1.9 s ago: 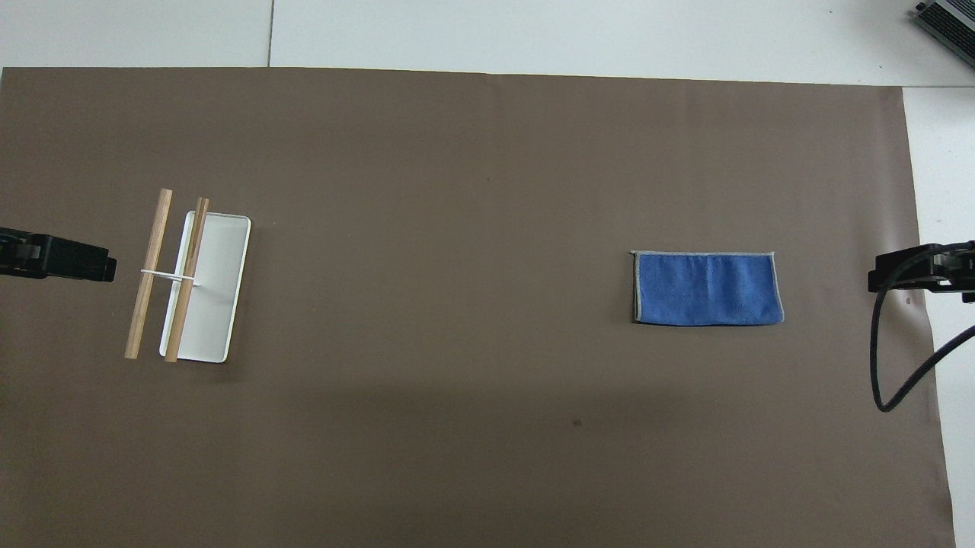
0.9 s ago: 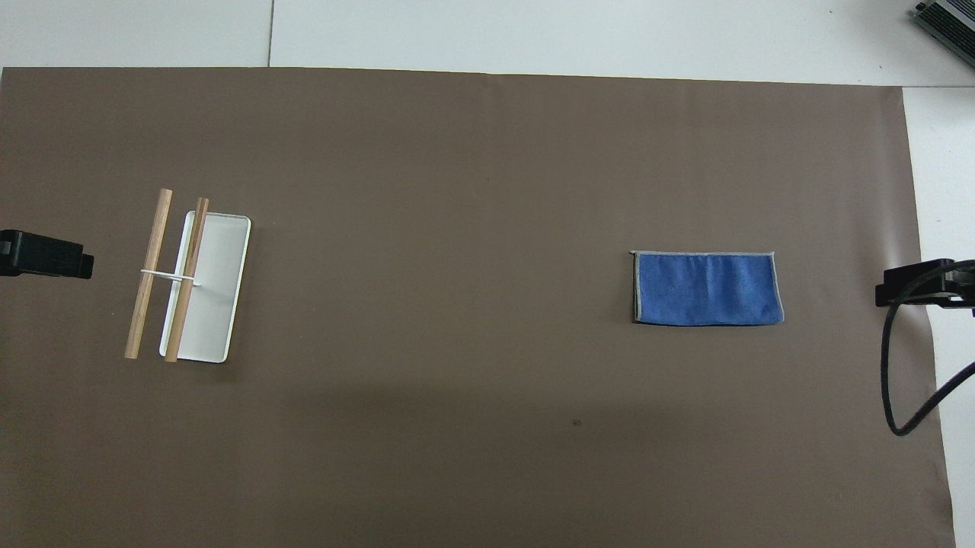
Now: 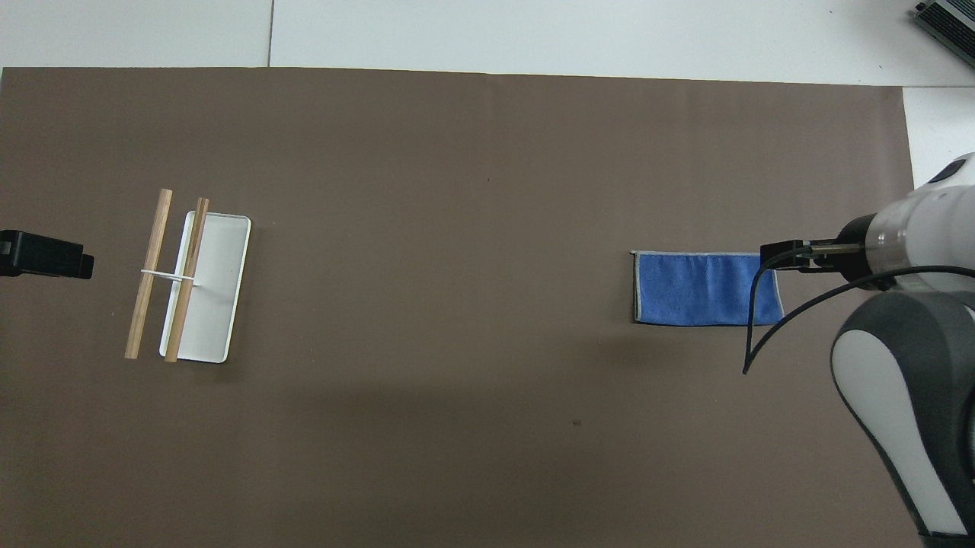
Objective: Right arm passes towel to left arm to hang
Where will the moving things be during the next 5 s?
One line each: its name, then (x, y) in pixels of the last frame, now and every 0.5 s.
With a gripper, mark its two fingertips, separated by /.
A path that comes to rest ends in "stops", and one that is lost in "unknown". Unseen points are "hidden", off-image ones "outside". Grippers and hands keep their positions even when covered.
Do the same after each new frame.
blue towel: (708, 288) (708, 288) (708, 288) (708, 288) (708, 288) (708, 288) (708, 285) (700, 282) (663, 258) (600, 234) (511, 231)
robot's left gripper: (82, 266)/outside (82, 266)/outside (82, 266)/outside (82, 266)/outside (82, 266)/outside (82, 266)/outside (82, 266)/outside (82, 266)/outside (82, 266)/outside (83, 273)/outside (188, 240)/(110, 266)
robot's right gripper: (839, 263)/(767, 261) (765, 254)/(705, 255) (738, 270)/(684, 272) (732, 278)/(679, 281) (723, 280)/(672, 284) (715, 281)/(676, 285) (705, 282)/(687, 284) (696, 280)/(693, 280) (681, 250)/(678, 250) (615, 229)/(613, 229) (533, 218)/(531, 217)

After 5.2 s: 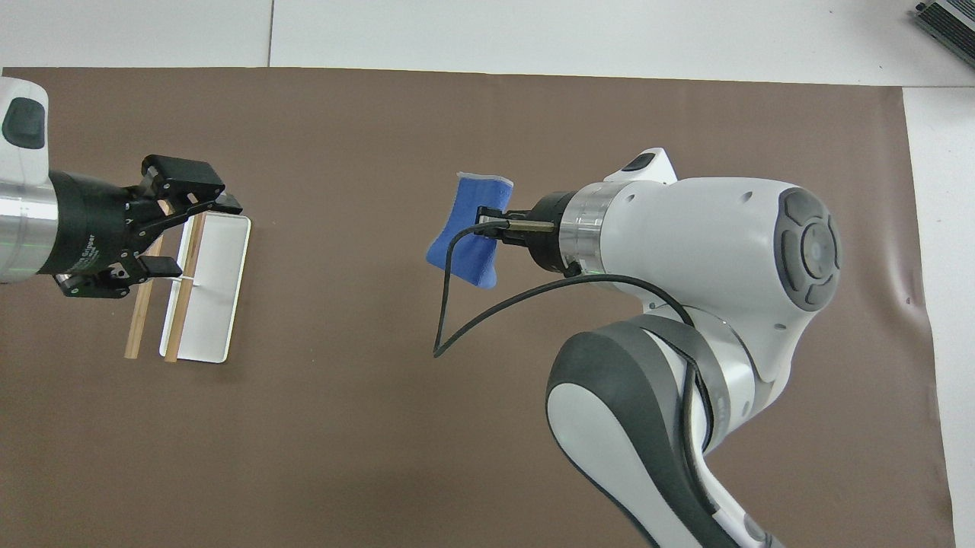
blue towel: (469, 230) (384, 249) (375, 252) (376, 250) (379, 238) (381, 240) (381, 242) (382, 240) (384, 239) (384, 239) (370, 242)
robot's left gripper: (229, 207)/(172, 263) (334, 220)/(303, 294) (343, 256)/(319, 330) (336, 239)/(332, 314) (339, 228)/(348, 303) (320, 202)/(336, 278) (330, 191)/(345, 259) (355, 200)/(359, 214) (354, 201)/(355, 204) (353, 201)/(354, 203) (339, 194)/(340, 196)
robot's right gripper: (487, 225)/(484, 225) (401, 246)/(398, 245) (391, 252)/(389, 251) (394, 249)/(392, 248) (399, 236)/(397, 235) (400, 239)/(398, 238) (401, 241)/(400, 240) (401, 241)/(400, 240) (401, 241)/(400, 240) (406, 242)/(396, 237) (437, 249)/(392, 221)

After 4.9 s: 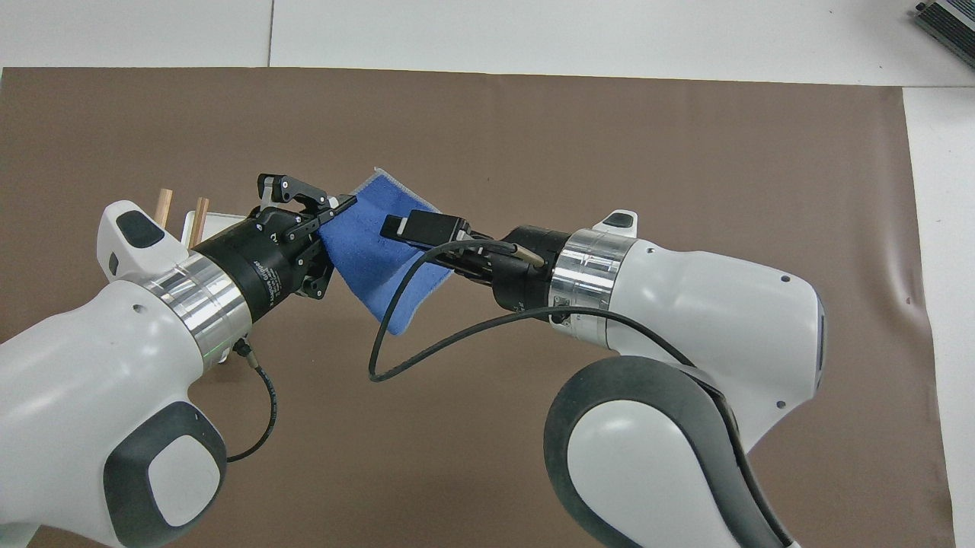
blue towel: (385, 245) (324, 233) (266, 236) (227, 242) (179, 239) (154, 243) (155, 258) (150, 265) (166, 262) (185, 260) (186, 260)
robot's left gripper: (348, 198)/(349, 200) (298, 182)/(299, 184) (238, 186)/(239, 188) (185, 189)/(186, 191) (136, 194)/(138, 196) (91, 204)/(93, 206) (92, 238)/(94, 239) (66, 249)/(68, 250) (53, 244)/(92, 268) outside/(48, 277) outside
robot's right gripper: (424, 250)/(387, 228) (500, 221)/(450, 197) (609, 207)/(552, 199) (667, 220)/(601, 219) (786, 224)/(713, 219) (915, 240)/(832, 231) outside/(903, 255) (965, 264)/(880, 255) stops

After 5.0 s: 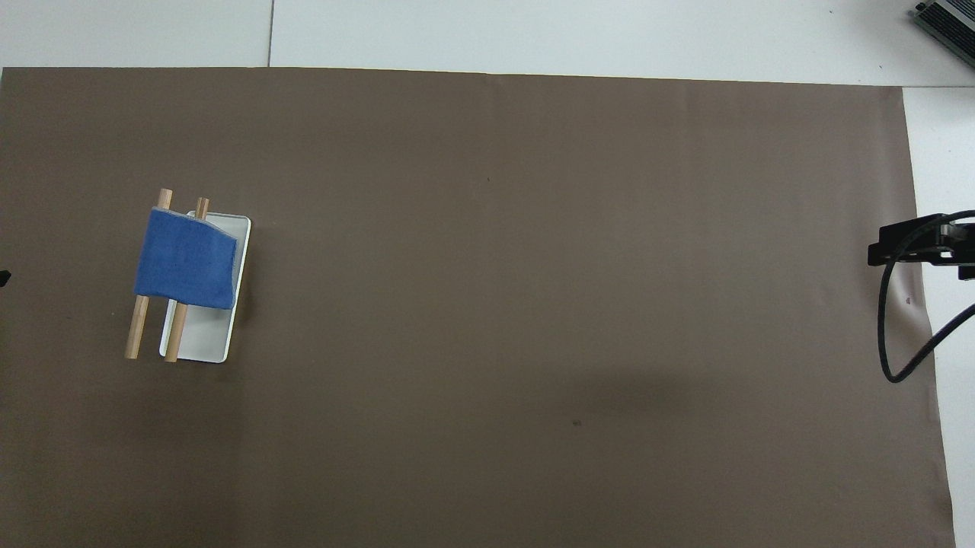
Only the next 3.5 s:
robot's left gripper: outside (39, 170)/(76, 241) (44, 123)/(39, 194) (116, 183)/(47, 222) (109, 233)/(20, 241) (79, 256)/outside (86, 293)/outside (85, 294)/outside

